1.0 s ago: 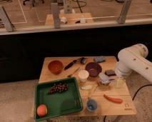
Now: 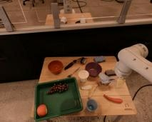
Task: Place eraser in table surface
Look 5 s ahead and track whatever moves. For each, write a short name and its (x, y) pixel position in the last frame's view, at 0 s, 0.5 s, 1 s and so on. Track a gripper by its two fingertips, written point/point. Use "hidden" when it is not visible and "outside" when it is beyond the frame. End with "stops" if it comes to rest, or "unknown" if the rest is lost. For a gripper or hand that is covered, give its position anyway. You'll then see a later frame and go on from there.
robot's right gripper: (118, 88)/(113, 71) (118, 88)/(113, 71) (118, 88)/(113, 71) (120, 85)/(115, 68) (125, 78)/(120, 63) (127, 76)/(124, 61) (128, 76)/(124, 61) (126, 77)/(122, 63) (122, 80)/(117, 66) (118, 80)/(113, 67) (117, 79)/(112, 67)

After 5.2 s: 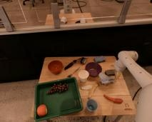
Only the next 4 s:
dark gray eraser: (112, 72) (112, 72) (112, 72) (113, 71) (114, 68) (118, 62) (116, 64) (112, 70) (111, 71)
robot's right gripper: (116, 79)/(111, 67) (115, 80)/(110, 68) (114, 77)/(111, 70) (113, 74)/(112, 72) (116, 70)/(114, 67) (119, 64)/(118, 61) (118, 65)/(116, 63) (114, 72)/(112, 68) (114, 78)/(110, 67)

